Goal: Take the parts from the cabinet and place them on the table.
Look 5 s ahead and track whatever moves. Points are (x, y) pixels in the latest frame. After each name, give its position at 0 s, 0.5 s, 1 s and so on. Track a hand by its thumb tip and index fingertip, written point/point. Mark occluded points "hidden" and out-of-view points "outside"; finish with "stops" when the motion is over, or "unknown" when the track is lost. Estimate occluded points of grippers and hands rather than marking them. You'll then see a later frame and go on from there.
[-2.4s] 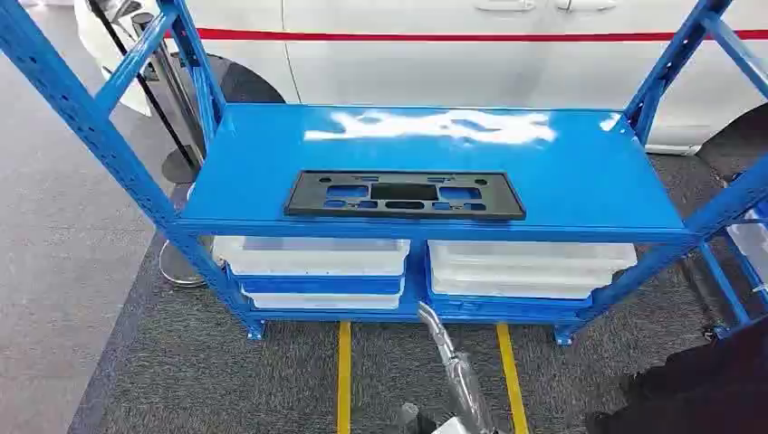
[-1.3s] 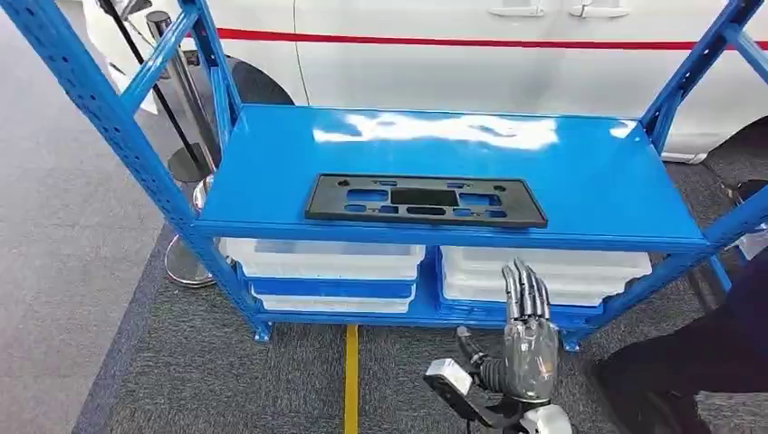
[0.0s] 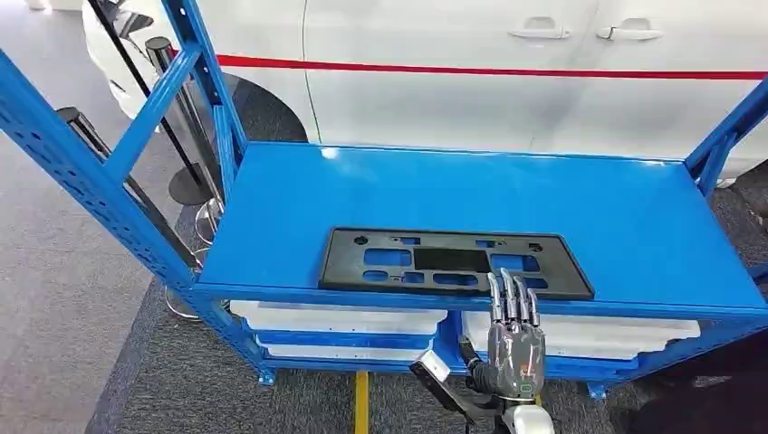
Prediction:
black license plate holder: (454, 263) (456, 273) (459, 284) (458, 288) (459, 285) (453, 279) (410, 257) (357, 244) (438, 266) (539, 276) (521, 292)
right robot hand: (463, 340)/(491, 275) (457, 340)/(485, 273) (451, 339)/(479, 271) (454, 334)/(477, 263) (457, 324)/(471, 257) (457, 314)/(464, 269) (440, 308)/(437, 276) (421, 312)/(411, 277) (436, 324)/(438, 288) (440, 339)/(461, 309) (437, 355)/(458, 326)

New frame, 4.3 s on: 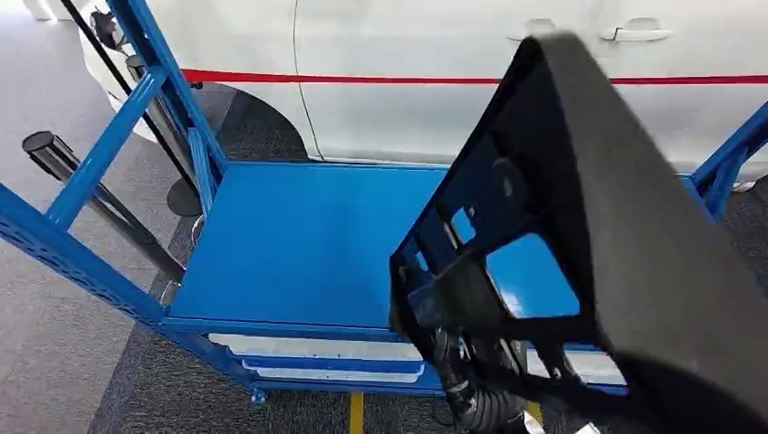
black license plate holder: (546, 270) (528, 286) (510, 302) (492, 318) (498, 318) (504, 318) (510, 318) (523, 313) (531, 309) (536, 306) (546, 306)
right robot hand: (442, 332)/(462, 302) (438, 348)/(459, 319) (435, 365)/(456, 336) (432, 381)/(454, 354) (437, 382)/(459, 355) (442, 383)/(465, 356) (446, 384)/(470, 357) (446, 380)/(473, 356) (447, 378)/(475, 354) (450, 377)/(477, 352) (454, 376)/(481, 351)
human hand on the left: outside outside outside outside outside outside outside (656, 162)/(638, 170) (613, 143)/(598, 151) (556, 117)/(544, 125) outside

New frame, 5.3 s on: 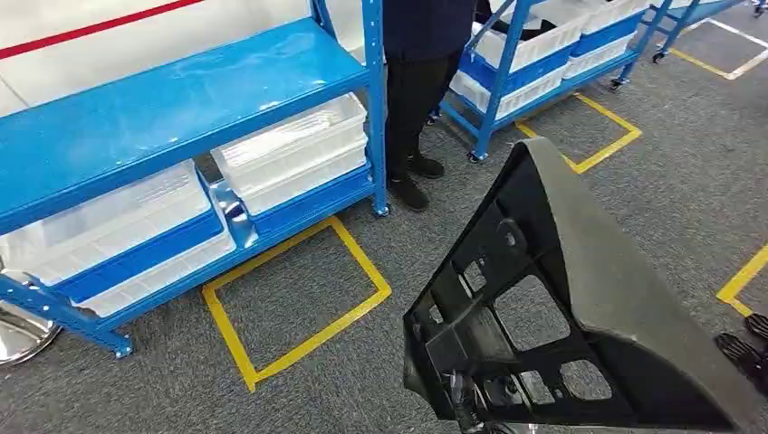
black license plate holder: (552, 306) (552, 309) (552, 307) (550, 306) (550, 306) (547, 306) (545, 303) (544, 304) (543, 300) (539, 303) (531, 301)
human hand on the left: outside outside (325, 86)/(317, 98) (289, 32)/(286, 52) outside outside outside outside outside outside outside

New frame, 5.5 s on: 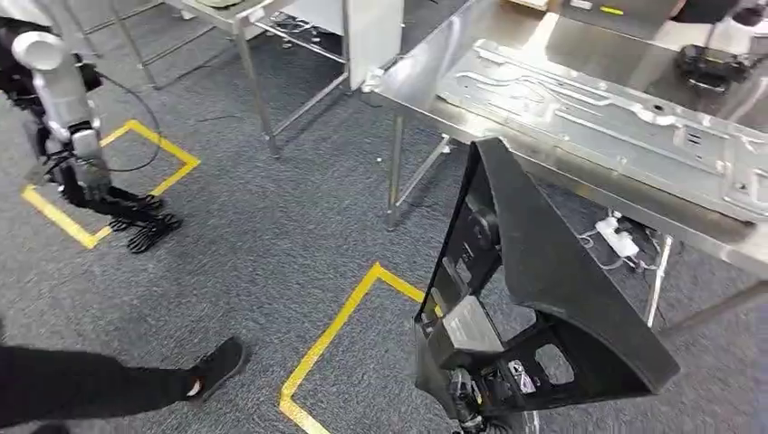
black license plate holder: (522, 300) (505, 301) (489, 303) (476, 306) (457, 308) (441, 305) (422, 286) (432, 246) (442, 207) (440, 187) (435, 186)
right robot hand: (457, 373)/(480, 344) (451, 373)/(470, 343) (448, 372)/(463, 342) (448, 370)/(458, 340) (444, 369)/(457, 339) (449, 365)/(459, 336) (459, 349)/(461, 320) (461, 296)/(459, 264) (463, 242)/(457, 209) (458, 217)/(450, 182) (452, 215)/(442, 181)

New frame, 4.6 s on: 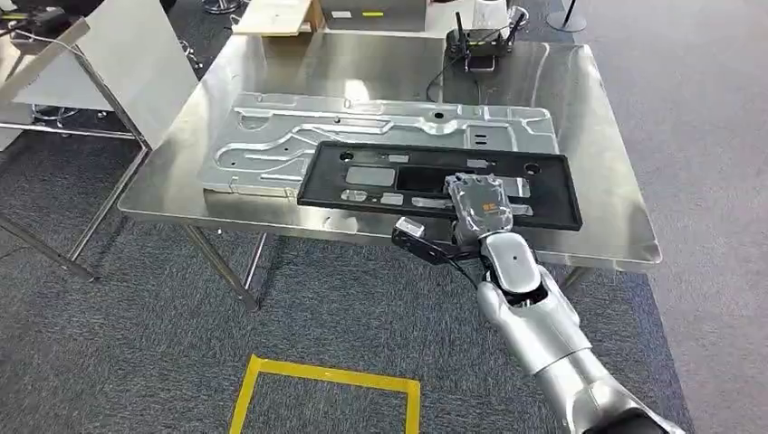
black license plate holder: (439, 183) (434, 187) (450, 196) (465, 204) (469, 212) (469, 216) (460, 214) (462, 203) (453, 178) (446, 149) (443, 124)
right robot hand: (457, 213)/(448, 179) (451, 216)/(440, 181) (464, 223)/(455, 190) (477, 230)/(469, 198) (480, 237)/(472, 206) (475, 240)/(476, 195) (476, 241)/(484, 185) (474, 244)/(484, 187) (467, 247)/(476, 183) (458, 245)/(462, 178) (441, 249)/(443, 183)

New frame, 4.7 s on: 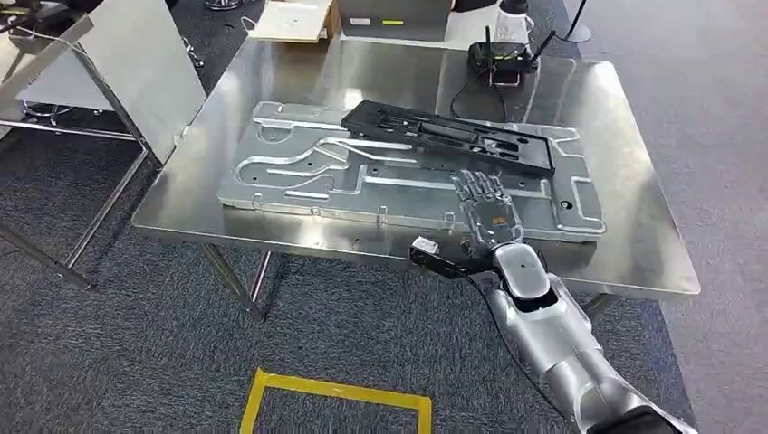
black license plate holder: (449, 137) (439, 113) (428, 90) (419, 68) (426, 58) (444, 52) (514, 62) (591, 78) (669, 101) (710, 114) hidden
right robot hand: (455, 242)/(454, 176) (429, 256)/(434, 190) (403, 269)/(414, 203) (379, 282)/(395, 216) outside outside outside outside outside outside outside

